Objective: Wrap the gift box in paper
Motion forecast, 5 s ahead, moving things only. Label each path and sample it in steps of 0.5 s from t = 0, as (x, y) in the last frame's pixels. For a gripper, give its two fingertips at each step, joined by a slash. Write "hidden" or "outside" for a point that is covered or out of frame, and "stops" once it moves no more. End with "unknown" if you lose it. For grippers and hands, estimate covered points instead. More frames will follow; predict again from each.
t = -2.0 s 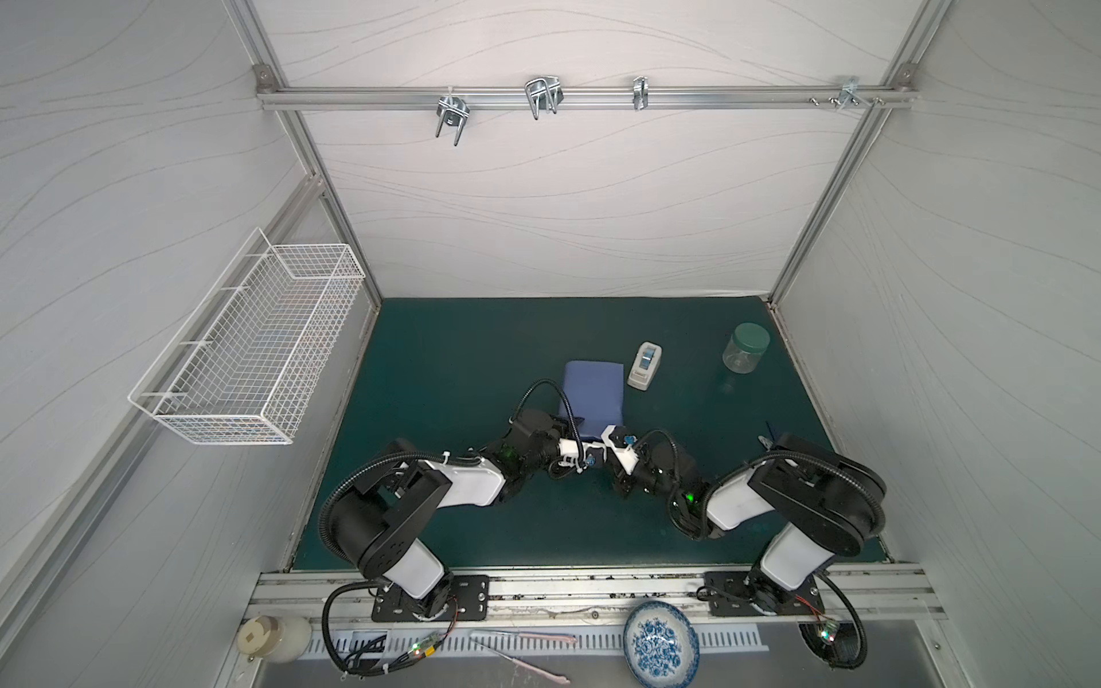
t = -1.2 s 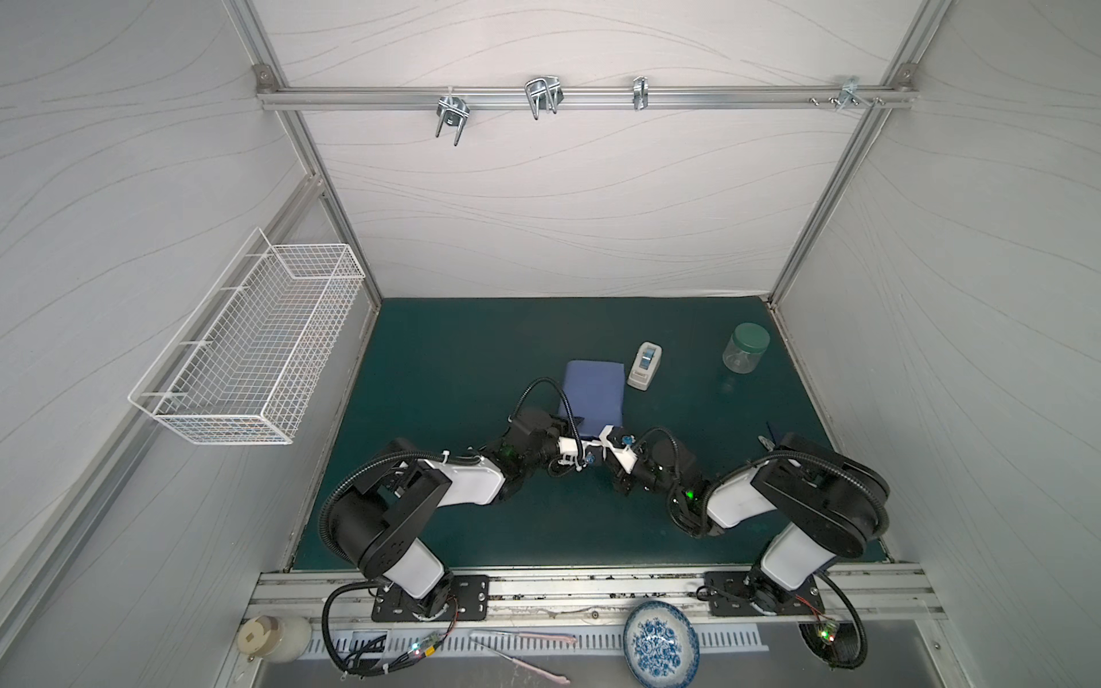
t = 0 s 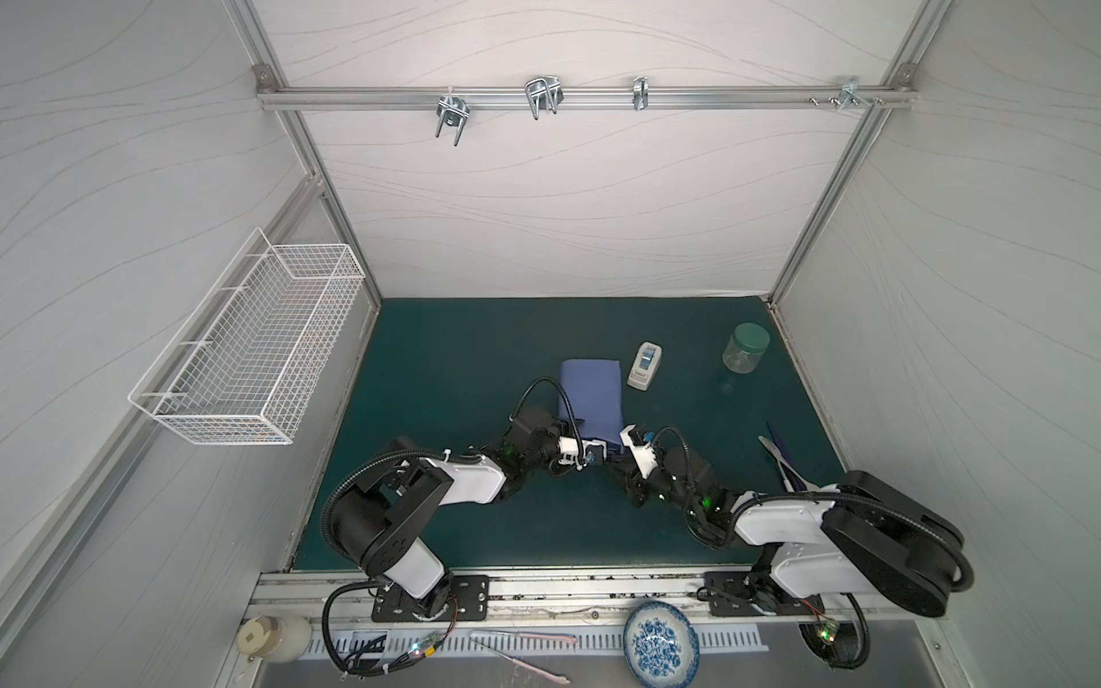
robot's right gripper: (603, 465)/(610, 458) (593, 454)/(599, 449) (592, 447)/(592, 447) (592, 448)/(592, 448) (591, 446)/(591, 446) (595, 439)/(599, 434) (609, 457)/(629, 440) (594, 456)/(617, 440) (597, 446)/(617, 433) stops

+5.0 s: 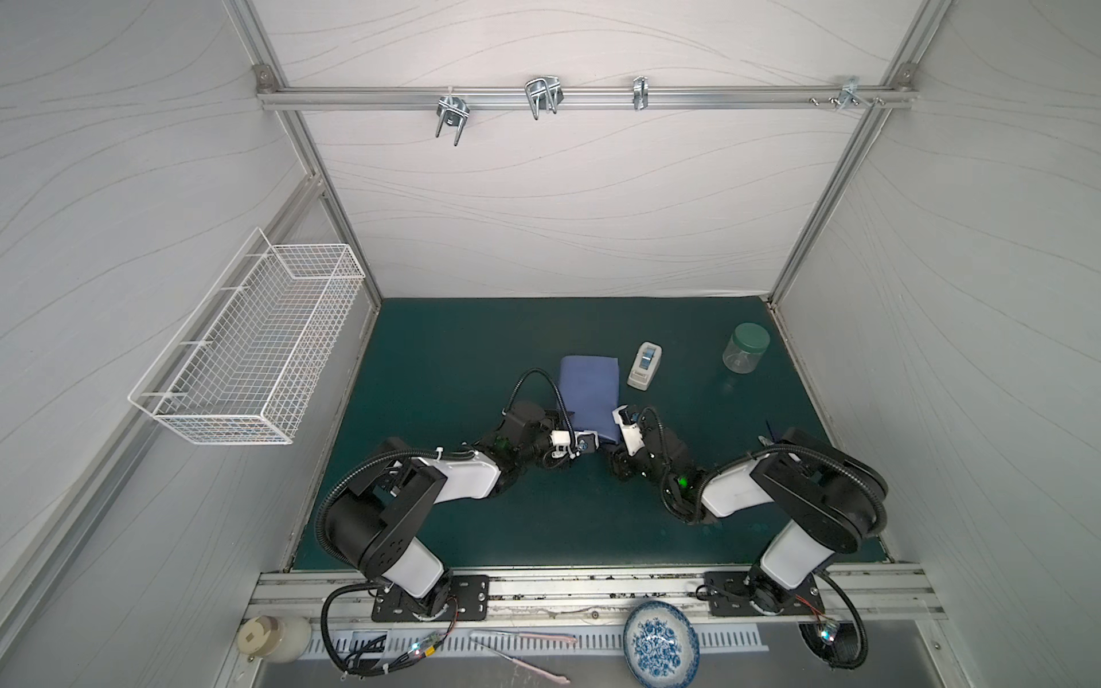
robot's right gripper: (595, 443)/(614, 431) (596, 440)/(614, 429) (602, 433)/(621, 422) (620, 427)/(643, 416) (657, 379)/(681, 388) (642, 370)/(659, 380) (637, 365)/(650, 374) (637, 365)/(648, 373) (639, 364)/(644, 369) stops

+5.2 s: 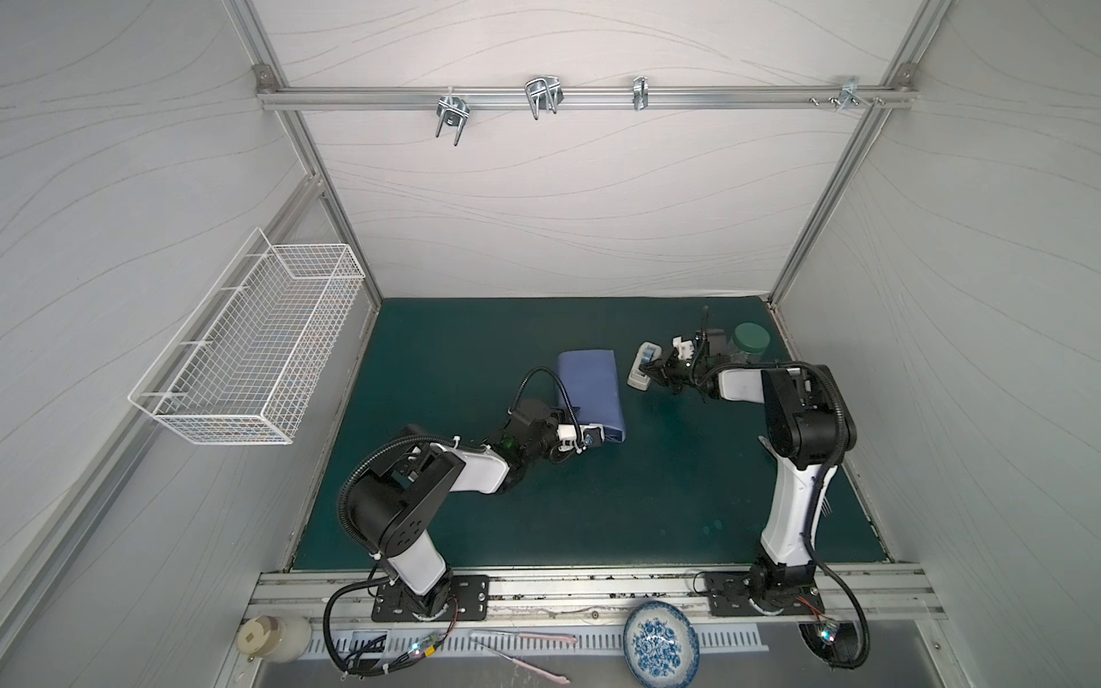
robot's right gripper: (639, 366)/(639, 366) (639, 366)/(639, 366) (638, 366)/(638, 366) (630, 370)/(630, 371) (631, 380)/(631, 380) (632, 386)/(632, 386) (635, 385)/(635, 385) (639, 391)/(639, 391) (637, 409)/(637, 409) (610, 444)/(610, 444) (598, 443)/(598, 443)

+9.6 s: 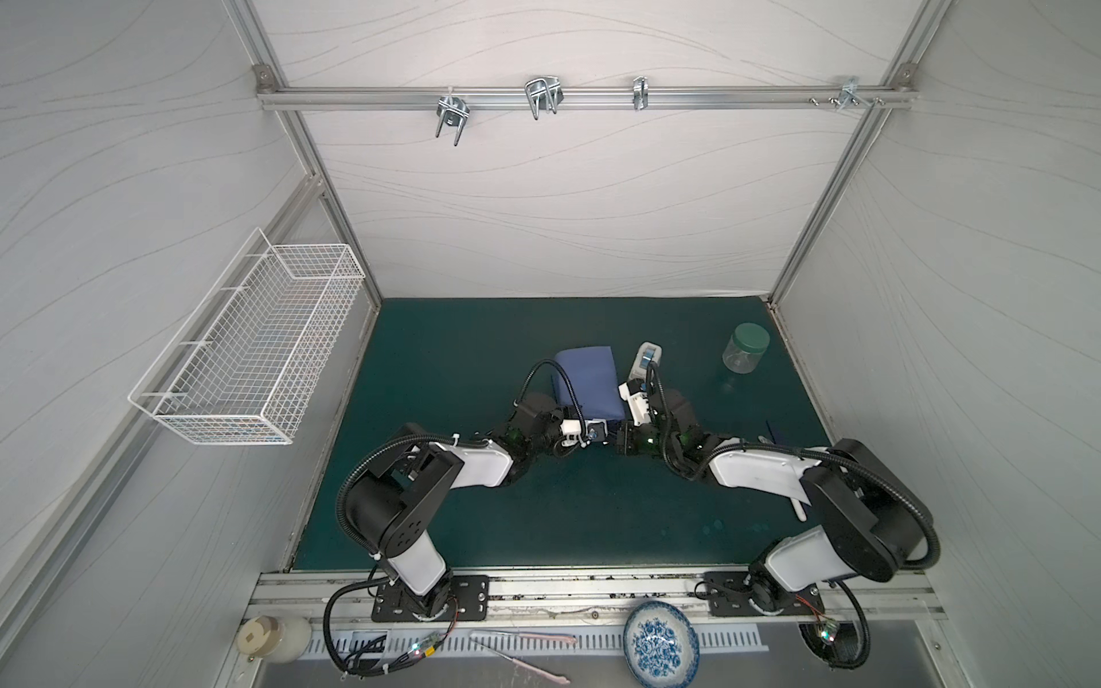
gift box wrapped in blue paper: (588, 390) (588, 390) (588, 389) (588, 389) (588, 389) (588, 389) (587, 389) (588, 389) (588, 390) (587, 408) (586, 422)
robot's left gripper: (580, 407)/(582, 429) (580, 407)/(582, 429) (581, 407)/(583, 428) (581, 407)/(584, 428) (581, 407)/(584, 428) (581, 407)/(584, 428) (581, 406)/(584, 428) (579, 405)/(585, 436) (540, 378)/(573, 398) (556, 405)/(577, 396) (539, 450)/(563, 436)
robot's right gripper: (598, 431)/(598, 431) (600, 427)/(600, 427) (604, 424)/(604, 424) (614, 428)/(615, 427) (598, 432)/(599, 432) (597, 421)/(598, 421) (598, 411)/(599, 411) (625, 405)/(630, 405) (601, 386)/(622, 391) (595, 408)/(612, 413) (611, 473)/(637, 469)

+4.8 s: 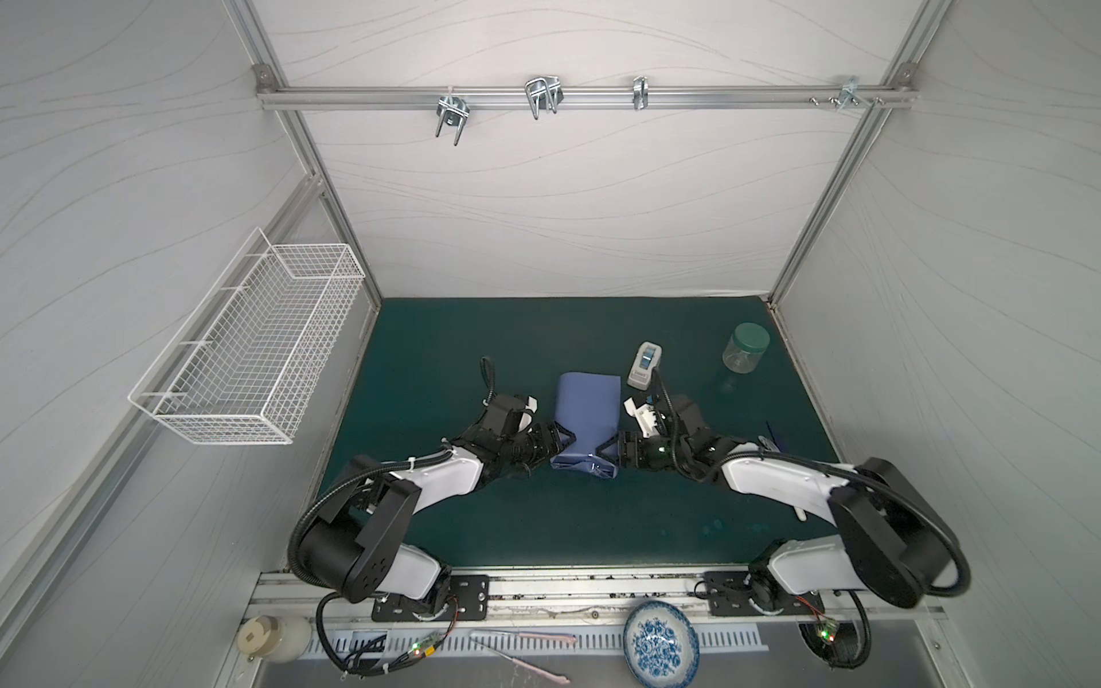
robot's left gripper: (551, 449)/(573, 437) (545, 422)/(571, 411) (550, 427)/(576, 418) (554, 425)/(579, 417) (554, 426)/(579, 417) (546, 418)/(573, 406) (548, 396)/(573, 382) (550, 397)/(571, 383) (560, 404)/(580, 389) (562, 386)/(581, 371) (566, 380)/(585, 366)
robot's right gripper: (597, 452)/(618, 453) (612, 492)/(636, 485) (604, 472)/(622, 467) (601, 463)/(617, 462) (602, 461)/(615, 462) (635, 442)/(654, 444) (602, 392)/(622, 401) (601, 381)/(620, 390) (595, 391)/(612, 400) (596, 373)/(612, 381) (586, 378)/(603, 378)

